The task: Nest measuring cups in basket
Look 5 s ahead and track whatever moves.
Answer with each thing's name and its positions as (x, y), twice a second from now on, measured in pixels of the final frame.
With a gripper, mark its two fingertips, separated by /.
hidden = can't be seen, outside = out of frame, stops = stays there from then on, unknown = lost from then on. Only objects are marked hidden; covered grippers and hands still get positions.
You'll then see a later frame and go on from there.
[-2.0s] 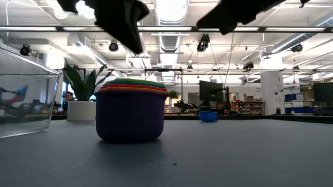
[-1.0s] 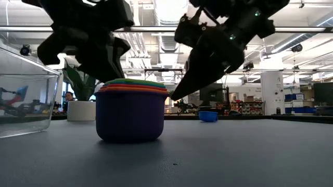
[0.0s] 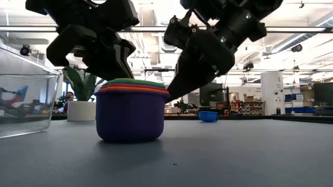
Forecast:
blue measuring cup: (208, 116) (208, 116) (208, 116) (208, 116) (208, 116) (208, 116) (208, 116) (208, 116) (208, 115) (182, 87) (156, 34)
robot's left gripper: (136, 88)/(136, 88) (135, 91)/(135, 91) (130, 64)/(130, 64) (131, 1)/(131, 1) outside stops
robot's right gripper: (162, 102)/(162, 102) (164, 105)/(164, 105) (176, 83)/(175, 83) (188, 53)/(189, 53) (206, 85)/(206, 85) (205, 98)/(207, 98) (199, 108)/(205, 107) (202, 115)/(205, 114) (202, 113)/(203, 113) (182, 87)/(182, 87) (152, 12)/(153, 13)

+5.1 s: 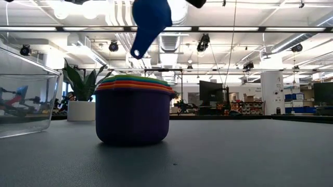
blue measuring cup: (150, 22) (139, 35) (143, 41) (147, 47) (150, 53) (134, 84) stops
robot's right gripper: outside/(149, 1) (137, 13)/(138, 14) (148, 41)/(149, 41) (147, 32)/(147, 33) (143, 41)/(145, 42) (131, 36)/(135, 39) (137, 35)/(139, 37) (133, 50)/(134, 50) (140, 38)/(141, 38) (123, 56)/(124, 56) (134, 85)/(136, 86)

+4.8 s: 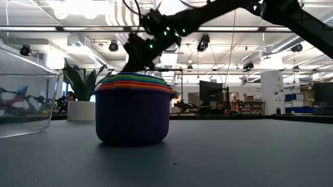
robot's left gripper: outside outside (118, 26)/(118, 26) (129, 70)/(129, 70) (135, 94)/(135, 94) (128, 105)/(128, 105) (126, 106)/(133, 107) (127, 112)/(134, 113) (127, 116)/(133, 117) (132, 117)/(132, 117) (140, 102)/(140, 102)
robot's right gripper: (126, 72)/(127, 72) (140, 98)/(142, 98) (154, 72)/(154, 72) (177, 47)/(177, 47) (191, 34)/(191, 34) (191, 31)/(191, 31) stops

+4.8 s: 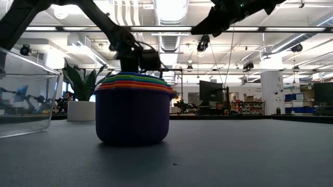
yellow measuring cup: hidden hidden (139, 48) (143, 45) (129, 34) (121, 29) (136, 42) (137, 46) (139, 49) (135, 54) (133, 67)
robot's left gripper: (134, 113)/(135, 113) (150, 80)/(150, 80) (131, 27)/(131, 27) (128, 42)/(128, 42) (111, 33)/(110, 34) (106, 43)/(105, 43) (119, 44)/(117, 46) (121, 50)/(119, 51) (123, 54)/(121, 55) (122, 53)/(118, 55) (124, 52)/(113, 57)
robot's right gripper: (191, 32)/(191, 32) (200, 22)/(200, 22) (203, 19)/(203, 19) (202, 21)/(202, 21) (200, 22)/(200, 22) (196, 26)/(196, 26) stops

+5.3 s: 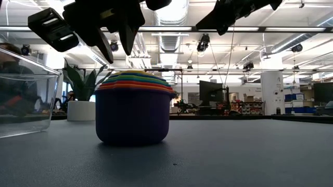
robot's left gripper: (125, 52)/(113, 58) (135, 54)/(129, 56) (114, 74)/(114, 74) (116, 86)/(116, 86) (115, 83)/(115, 83) (128, 67)/(128, 67) (132, 62)/(132, 62) (133, 49)/(133, 49) (125, 60)/(125, 60) (119, 75)/(119, 75) (120, 84)/(120, 84)
robot's right gripper: (196, 26)/(196, 26) (197, 28)/(197, 28) (198, 27)/(198, 27) (192, 73)/(192, 73) (188, 82)/(188, 82) (185, 78)/(185, 78) (185, 77)/(185, 77) (191, 85)/(191, 85) (193, 87)/(193, 87) stops

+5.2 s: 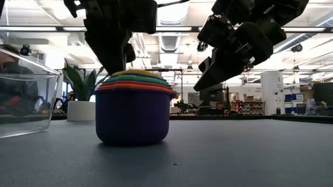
yellow measuring cup: (135, 77) (135, 77) (136, 75) (139, 67) (139, 65) (139, 65) (139, 65) (139, 65) (139, 65) (140, 64) (142, 61)
robot's left gripper: (122, 84)/(122, 84) (128, 82)/(128, 82) (126, 85)/(126, 85) (125, 88)/(125, 88) (123, 86)/(123, 86) (115, 63)/(115, 63) (122, 49)/(122, 49) (132, 27)/(128, 22) (134, 41)/(133, 38) (134, 57)/(133, 57) (133, 57)/(133, 57)
robot's right gripper: (195, 87)/(195, 87) (195, 87)/(195, 87) (196, 88)/(196, 88) (197, 89)/(197, 89) (196, 89)/(196, 89) (197, 89)/(196, 89) (186, 75)/(186, 75) (180, 64)/(180, 64) (181, 60)/(181, 60) (183, 63)/(183, 63) (183, 63)/(183, 63)

